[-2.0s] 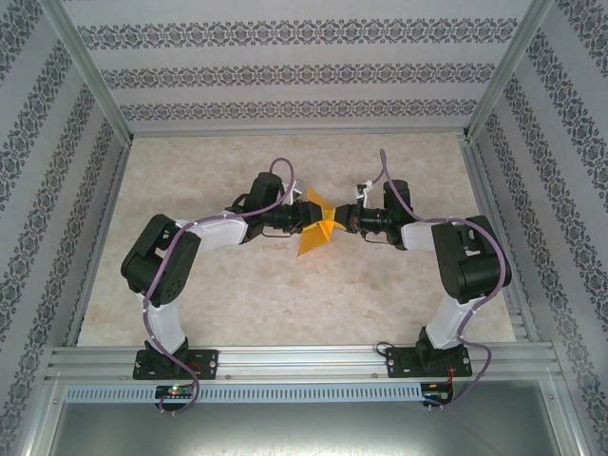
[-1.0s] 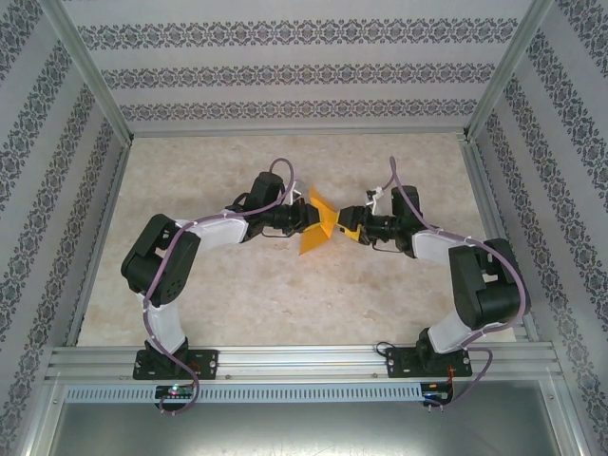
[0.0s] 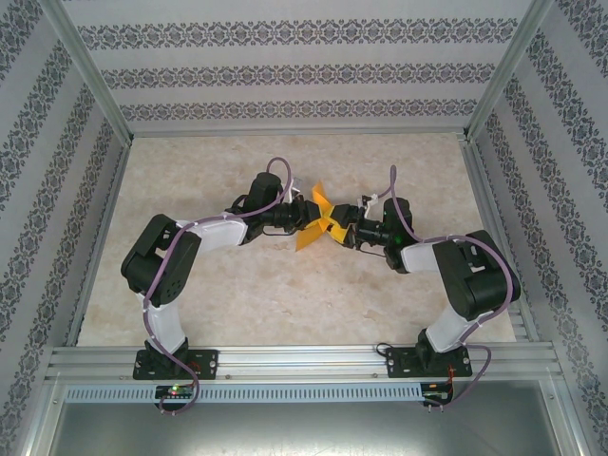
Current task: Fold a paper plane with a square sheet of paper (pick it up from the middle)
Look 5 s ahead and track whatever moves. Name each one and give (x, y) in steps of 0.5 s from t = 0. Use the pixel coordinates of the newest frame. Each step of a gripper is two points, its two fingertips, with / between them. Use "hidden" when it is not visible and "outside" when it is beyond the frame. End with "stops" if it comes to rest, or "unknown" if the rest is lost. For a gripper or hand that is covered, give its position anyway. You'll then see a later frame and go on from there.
orange paper sheet: (315, 218) (314, 218) (315, 213) (316, 213) (317, 213) (319, 216) (324, 225) (341, 223) (358, 220) (361, 220) (337, 237)
robot's left gripper: (323, 217)/(324, 216) (320, 217)/(321, 215) (320, 212)/(322, 209) (319, 214)/(322, 211) (315, 219)/(322, 213) (315, 215)/(323, 208) (316, 222)/(325, 215) (318, 225)/(327, 218) (311, 220)/(322, 215) (278, 211)/(289, 205) (252, 216)/(262, 208)
robot's right gripper: (324, 215)/(327, 228) (322, 216)/(325, 230) (320, 217)/(320, 227) (320, 220)/(320, 224) (321, 222)/(321, 224) (328, 224)/(329, 227) (332, 229)/(333, 234) (337, 238)/(339, 243) (361, 232)/(363, 233) (367, 244)/(370, 243) (323, 260)/(330, 253)

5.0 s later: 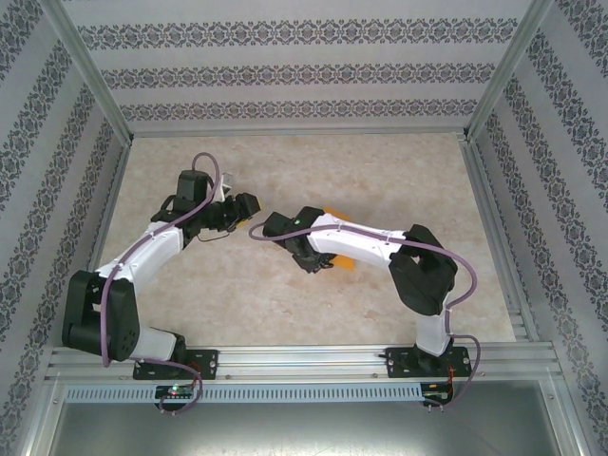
orange paper sheet: (337, 237) (328, 248) (325, 252) (325, 252) (325, 251) (325, 251) (325, 249) (324, 246) (320, 243) (317, 241) (318, 238)
robot's left gripper: (252, 216)/(262, 208) (254, 226)/(265, 217) (292, 232)/(301, 228) (314, 256)/(319, 255) (315, 261)/(320, 260) (317, 258)/(321, 258) (317, 260)/(321, 259) (317, 259)/(322, 258) (318, 255)/(326, 254) (306, 245)/(312, 246) (302, 248)/(306, 249)
robot's right gripper: (322, 260)/(330, 253) (302, 272)/(316, 264) (326, 264)/(342, 263) (332, 271)/(347, 277) (327, 269)/(340, 276) (325, 274)/(338, 280) (321, 270)/(328, 274) (322, 269)/(325, 271) (323, 266)/(323, 266) (325, 267)/(325, 267) (323, 263)/(323, 263)

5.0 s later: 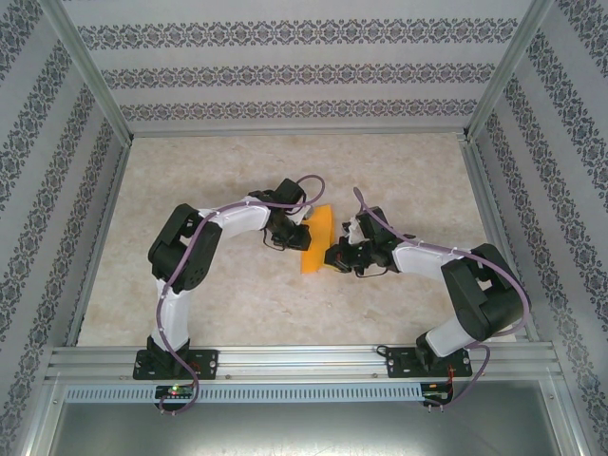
robot's right gripper: (323, 263)/(323, 263) (319, 258)/(320, 258) (316, 256)/(316, 256) (315, 253)/(316, 253) (316, 255)/(317, 256) (316, 254)/(317, 255) (315, 252)/(316, 252) (316, 253)/(317, 253) (317, 253)/(318, 253) (313, 248)/(319, 252) (312, 246)/(319, 252)

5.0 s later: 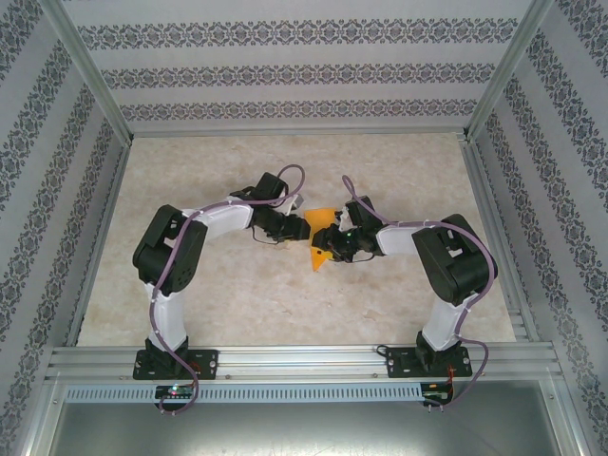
robot's left gripper: (299, 239)/(309, 238) (304, 237)/(310, 235) (312, 237)/(316, 236) (313, 244)/(316, 243) stops
robot's right gripper: (312, 246)/(319, 252) (316, 250)/(319, 252) (318, 251)/(319, 252) (319, 252)/(319, 253) (318, 252)/(319, 253) (320, 245)/(322, 247) (325, 244)/(325, 244) (331, 244)/(332, 245) (340, 242)/(341, 243) (352, 240)/(352, 241) (335, 235)/(335, 235)

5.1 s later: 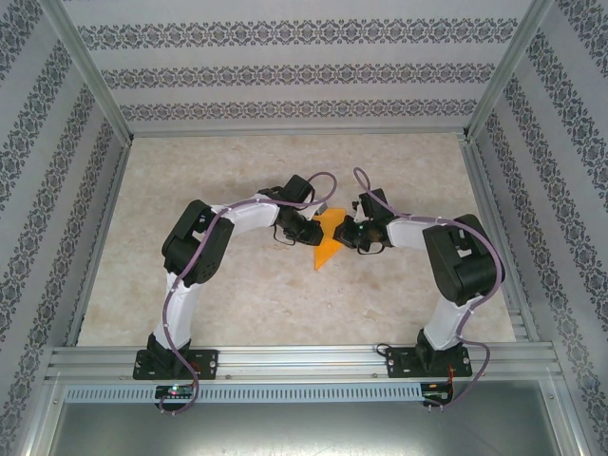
robot's left gripper: (315, 243)/(319, 244) (316, 243)/(320, 244) (316, 242)/(320, 244) (316, 243)/(320, 244) (317, 241)/(322, 243) (311, 240)/(318, 242) (325, 253)/(328, 253) (329, 262)/(332, 262) (328, 264)/(330, 264) (322, 268)/(324, 269) (315, 274)/(318, 275)
robot's right gripper: (335, 238)/(335, 238) (345, 238)/(345, 238) (352, 231)/(352, 231) (334, 242)/(334, 242) (334, 242)/(334, 242) (333, 242)/(333, 242) (333, 245)/(333, 245) stops

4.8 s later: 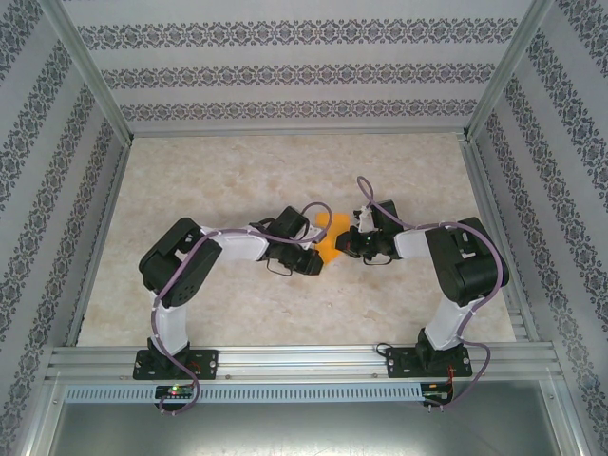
robot's left gripper: (319, 271)/(321, 272) (311, 278)/(313, 279) (322, 256)/(326, 258) (322, 259)/(327, 261) (321, 252)/(326, 255) stops
robot's right gripper: (336, 247)/(336, 247) (336, 247)/(336, 247) (337, 248)/(337, 248) (344, 239)/(345, 240) (350, 239)/(356, 243) (347, 240)/(354, 245) (344, 238)/(350, 244) (341, 240)/(347, 246) (341, 240)/(348, 247) (345, 248)/(354, 254) (340, 249)/(348, 256)

